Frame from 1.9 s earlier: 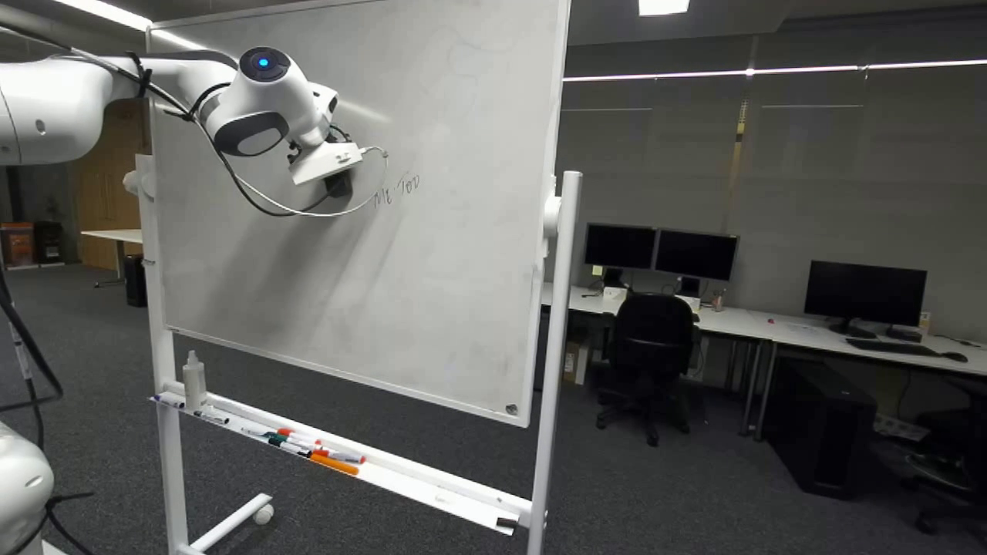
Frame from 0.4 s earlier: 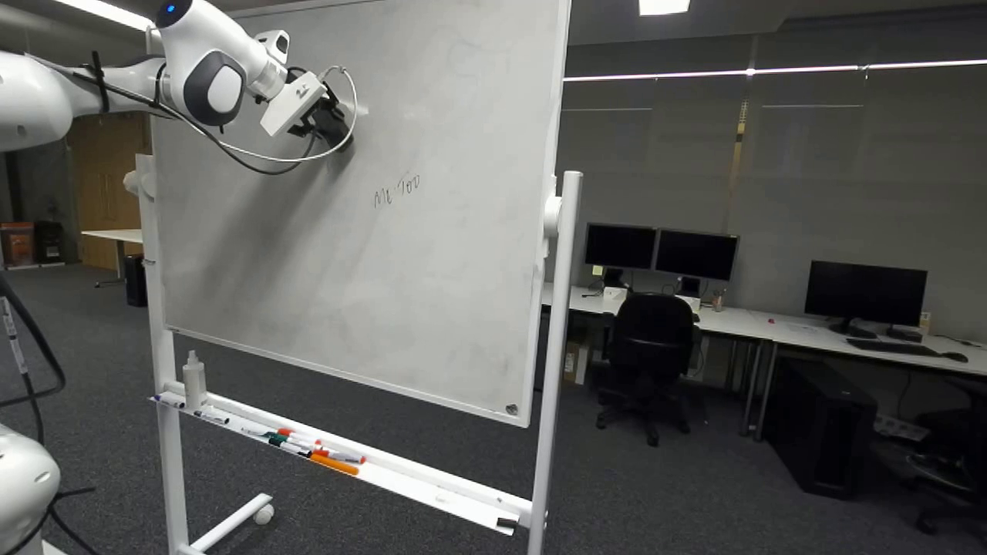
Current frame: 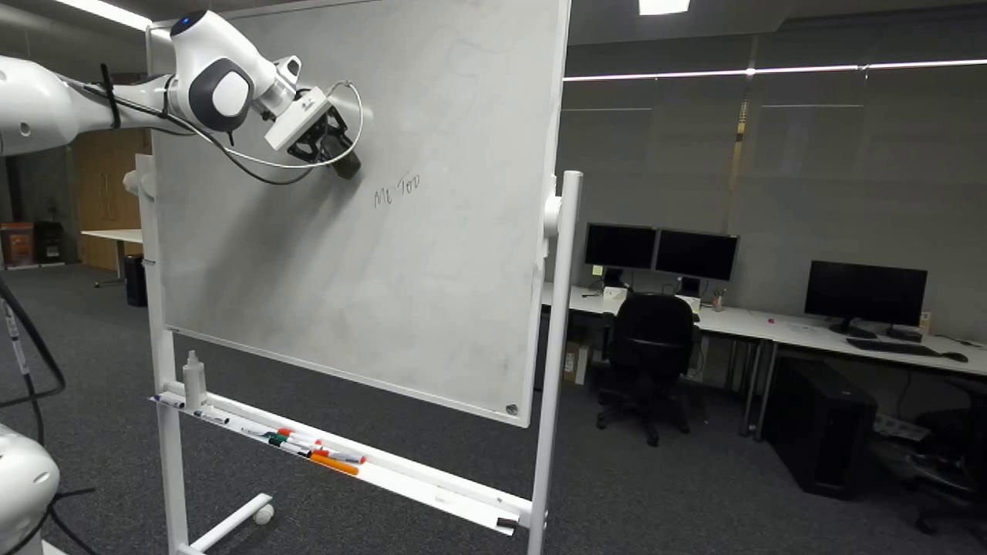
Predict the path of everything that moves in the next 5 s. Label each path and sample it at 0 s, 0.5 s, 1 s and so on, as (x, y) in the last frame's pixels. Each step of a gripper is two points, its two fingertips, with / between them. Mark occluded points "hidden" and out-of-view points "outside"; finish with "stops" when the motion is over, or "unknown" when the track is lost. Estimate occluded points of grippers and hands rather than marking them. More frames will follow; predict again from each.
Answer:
black whiteboard eraser: (341, 157) (353, 193) (347, 191) (338, 176) (328, 161) (356, 179) (358, 194) (335, 172) (324, 157) (328, 151) (345, 151)
gripper: (352, 149)/(336, 165) (368, 188)/(350, 203) (361, 185)/(344, 202) (338, 159)/(322, 176) (337, 149)/(323, 166) (371, 171)/(355, 188) (375, 191)/(358, 207) (350, 168)/(334, 185) (328, 141)/(313, 158) (343, 145)/(327, 162) (363, 146)/(346, 163)

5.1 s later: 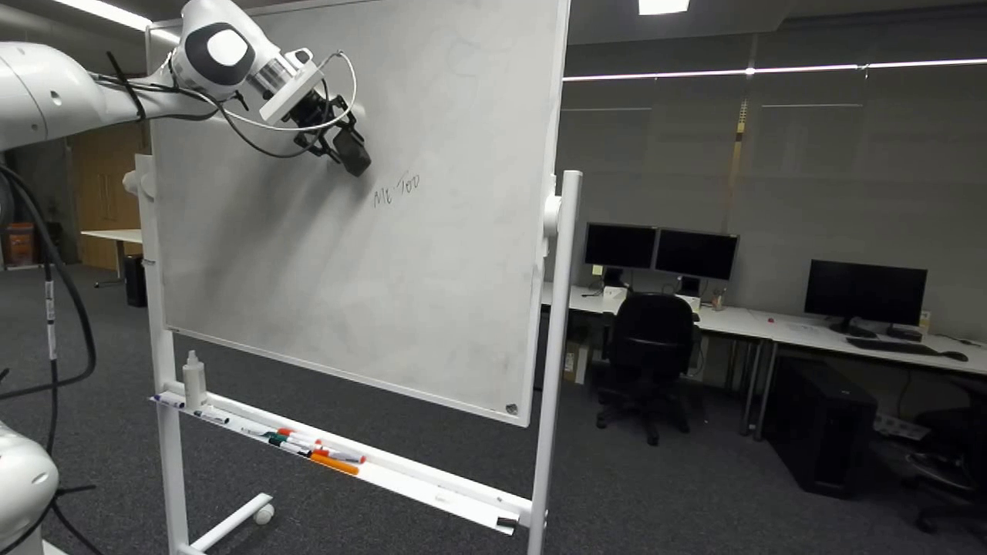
black whiteboard eraser: (350, 151) (335, 142) (322, 148) (334, 167) (336, 152) (333, 141) (330, 131) (324, 122) (286, 125) (272, 124) (283, 119)
gripper: (364, 145)/(347, 162) (348, 134)/(332, 151) (335, 141)/(318, 157) (346, 160)/(328, 175) (349, 148)/(333, 165) (342, 117)/(331, 137) (342, 110)/(334, 132) (335, 111)/(327, 133) (296, 113)/(285, 132) (277, 121)/(263, 138) (287, 85)/(276, 105)

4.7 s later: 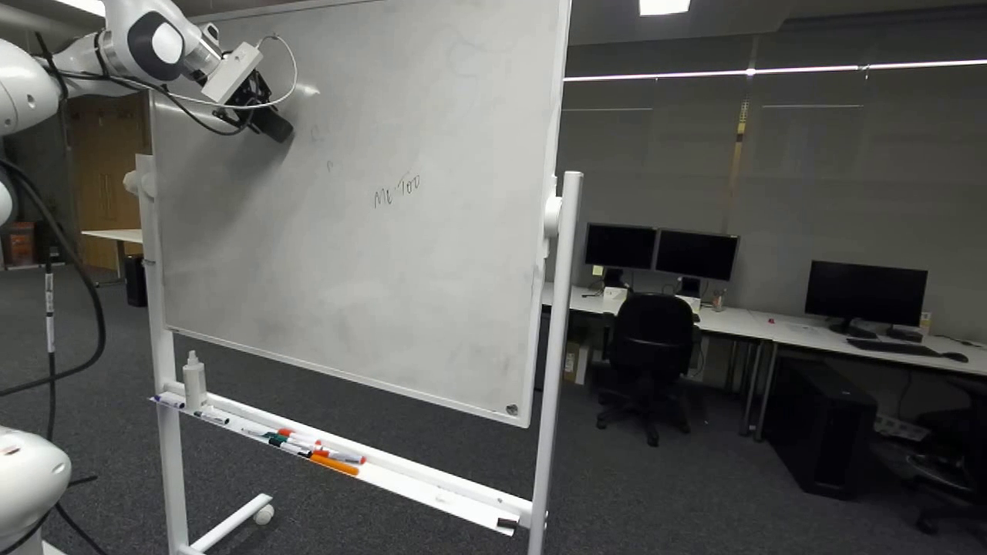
black whiteboard eraser: (270, 123) (290, 118) (298, 124) (308, 136) (327, 144) (331, 152) (326, 162) (320, 172) (323, 164) (341, 173) (368, 197)
gripper: (277, 113)/(264, 131) (296, 81)/(285, 101) (306, 111)/(294, 129) (312, 133)/(297, 148) (342, 131)/(326, 146) (336, 145)/(320, 159) (317, 167)/(301, 181) (325, 166)/(309, 181) (338, 155)/(322, 171) (356, 156)/(341, 174) (390, 191)/(371, 208)

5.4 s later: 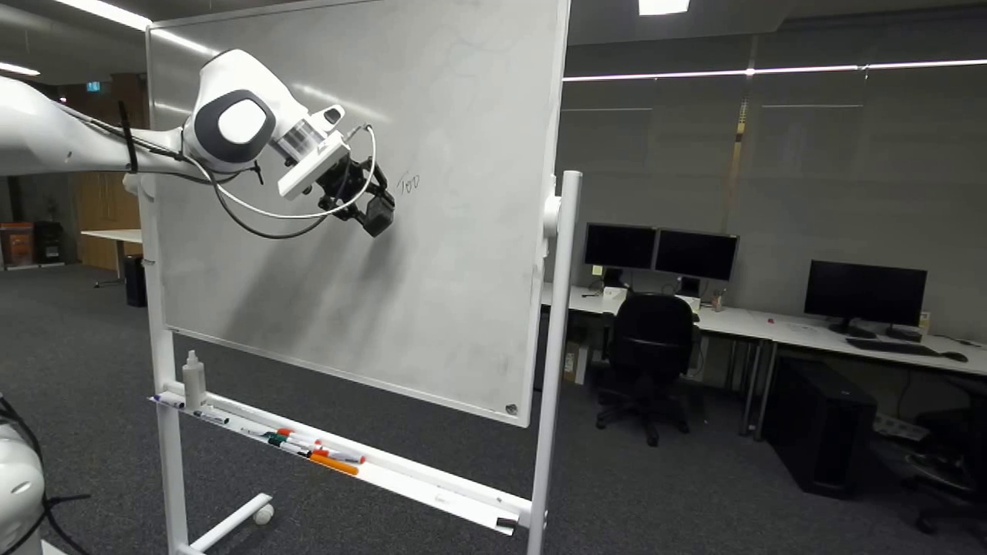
black whiteboard eraser: (376, 213) (378, 222) (381, 216) (387, 207) (388, 220) (389, 224) (386, 195) (393, 181) (393, 184) (388, 191) (386, 193)
gripper: (395, 209)/(376, 225) (396, 220)/(378, 235) (399, 211)/(381, 225) (402, 201)/(385, 216) (404, 212)/(387, 227) (406, 220)/(388, 235) (402, 189)/(385, 205) (408, 170)/(391, 185) (411, 166)/(393, 181) (405, 174)/(386, 188) (392, 190)/(373, 204)

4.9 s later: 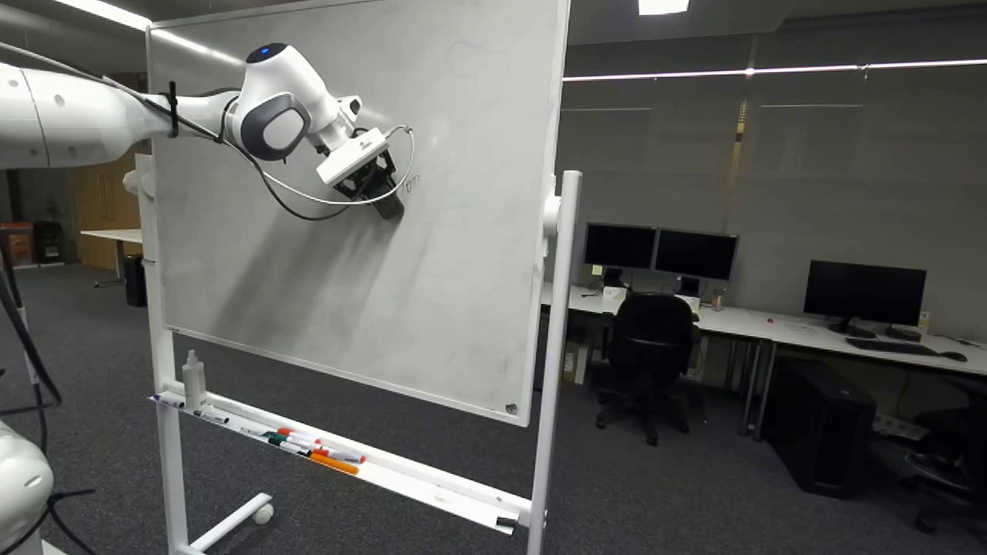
black whiteboard eraser: (384, 196) (391, 185) (398, 174) (403, 169) (406, 176) (391, 190) (375, 200) (372, 206) (392, 197) (414, 175) (407, 178)
gripper: (395, 190)/(376, 204) (392, 174)/(376, 191) (401, 159)/(387, 178) (413, 151)/(399, 169) (413, 163)/(398, 180) (398, 174)/(382, 189) (384, 189)/(368, 203) (379, 197)/(363, 211) (400, 184)/(384, 199) (426, 158)/(411, 174) (427, 154)/(413, 169)

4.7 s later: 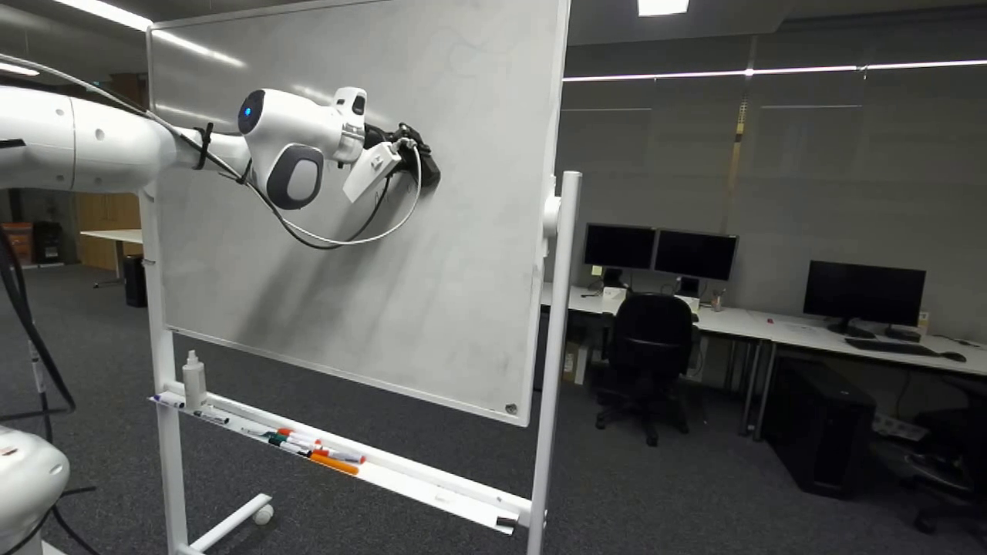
black whiteboard eraser: (421, 168) (401, 182) (381, 198) (356, 219) (327, 244) (328, 271) (328, 297) (330, 298) (357, 337) (380, 363) (399, 380)
gripper: (430, 152)/(416, 168) (419, 161)/(404, 176) (387, 186)/(372, 199) (372, 212)/(355, 224) (324, 237)/(301, 246) (305, 243)/(276, 248) (351, 304)/(318, 303) (354, 302)/(321, 301) (373, 327)/(341, 327) (410, 423)/(375, 420) (442, 413)/(411, 407)

